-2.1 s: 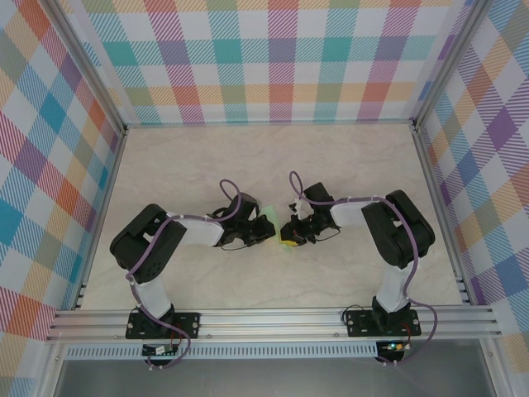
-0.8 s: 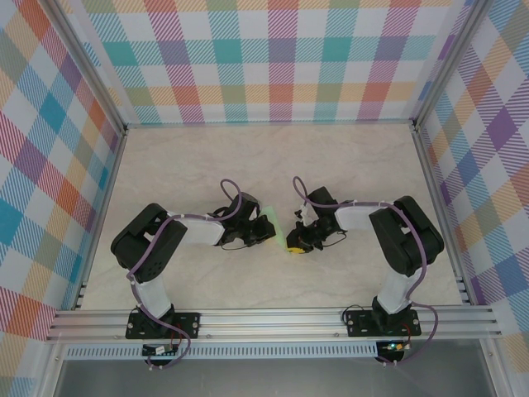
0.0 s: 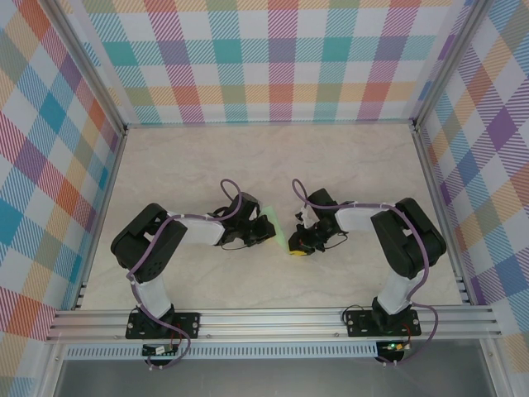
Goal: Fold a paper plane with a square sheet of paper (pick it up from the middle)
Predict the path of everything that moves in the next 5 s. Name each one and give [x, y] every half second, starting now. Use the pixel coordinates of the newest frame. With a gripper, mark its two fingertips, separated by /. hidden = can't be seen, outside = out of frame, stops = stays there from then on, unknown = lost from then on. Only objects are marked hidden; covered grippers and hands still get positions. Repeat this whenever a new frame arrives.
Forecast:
robot's right gripper: [289, 253]/[290, 253] [287, 245]/[290, 246] [281, 247]/[282, 247] [282, 249]/[282, 250] [287, 255]/[287, 255] [290, 248]/[291, 248] [283, 244]/[284, 245] [284, 246]/[284, 246] [284, 246]/[284, 246] [284, 245]/[284, 245] [276, 235]/[277, 235]

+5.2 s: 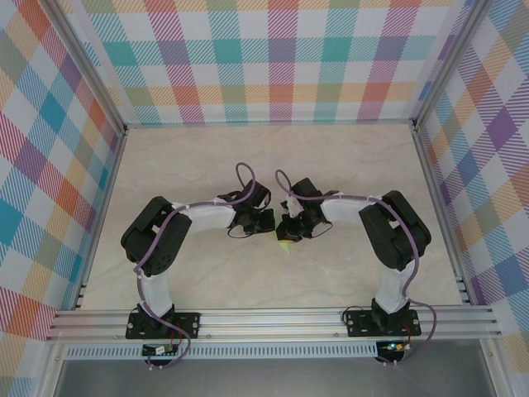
robot's left gripper: [270, 227]/[271, 227] [270, 221]/[271, 221] [266, 216]/[268, 217] [264, 217]/[265, 217] [264, 216]/[265, 216] [264, 216]/[265, 216] [268, 219]/[269, 219] [273, 229]/[274, 229] [263, 220]/[264, 220] [260, 216]/[261, 216] [248, 207]/[249, 206]

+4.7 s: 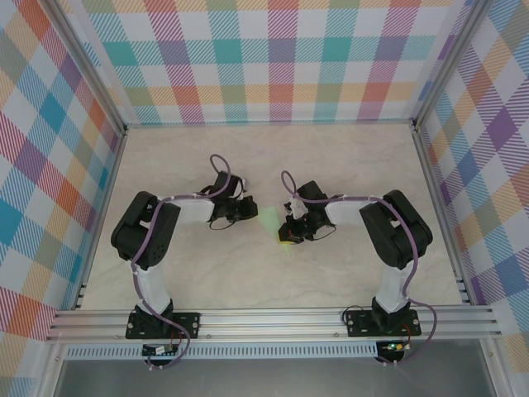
robot's left gripper: [255, 212]/[255, 211] [247, 206]/[248, 205] [267, 220]/[268, 219] [270, 220]/[270, 220] [270, 220]/[270, 220] [271, 211]/[280, 209] [272, 218]/[287, 216] [267, 224]/[279, 222] [265, 226]/[270, 225] [264, 210]/[264, 210] [263, 212]/[263, 212]
robot's right gripper: [281, 243]/[281, 243] [281, 242]/[281, 242] [282, 242]/[282, 243] [284, 245]/[285, 245] [295, 258]/[296, 258] [299, 224]/[316, 226] [307, 224]/[330, 229] [308, 225]/[331, 231] [308, 226]/[331, 231] [309, 225]/[332, 231] [306, 222]/[329, 229]

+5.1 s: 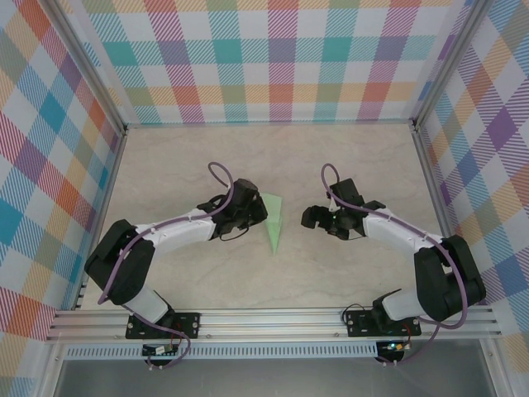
green folded paper plane: [271, 217] [264, 227] [263, 228] [262, 228] [262, 228] [262, 228] [262, 228] [262, 228] [263, 228] [270, 227] [279, 225]
robot's left gripper: [263, 211]/[263, 211] [251, 228]/[251, 228] [248, 228]/[248, 228] [248, 229]/[248, 229] [248, 230]/[248, 230] [248, 230]/[248, 230] [249, 229]/[249, 229] [249, 230]/[249, 230] [249, 229]/[251, 228] [242, 232]/[248, 229] [222, 235]/[239, 227]
robot's right gripper: [305, 222]/[328, 229] [283, 224]/[297, 228] [262, 228]/[273, 229] [262, 237]/[272, 237] [262, 234]/[272, 234] [261, 242]/[273, 240] [259, 243]/[273, 241] [262, 243]/[273, 240] [265, 241]/[272, 239] [270, 239]/[272, 238] [279, 234]/[282, 233]

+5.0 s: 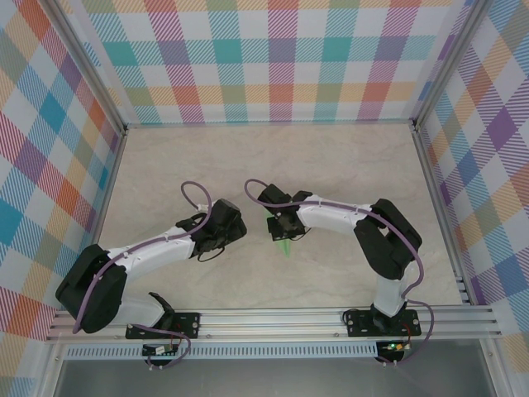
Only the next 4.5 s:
green folded paper plane: [279, 225] [279, 224] [275, 206] [276, 192] stops
robot's left gripper: [222, 235]/[239, 227] [211, 240]/[235, 229] [205, 241]/[232, 228] [202, 243]/[230, 231] [202, 242]/[230, 230] [189, 217]/[218, 204] [148, 212]/[177, 198] [159, 208]/[188, 202] [164, 199]/[192, 195] [167, 200]/[194, 196]
robot's right gripper: [279, 234]/[282, 233] [279, 237]/[283, 236] [275, 223]/[277, 223] [275, 198]/[277, 198] [275, 202]/[279, 201] [273, 175]/[299, 175] [352, 182]/[382, 190] [358, 196]/[387, 200] [353, 187]/[381, 189] [351, 190]/[379, 191]

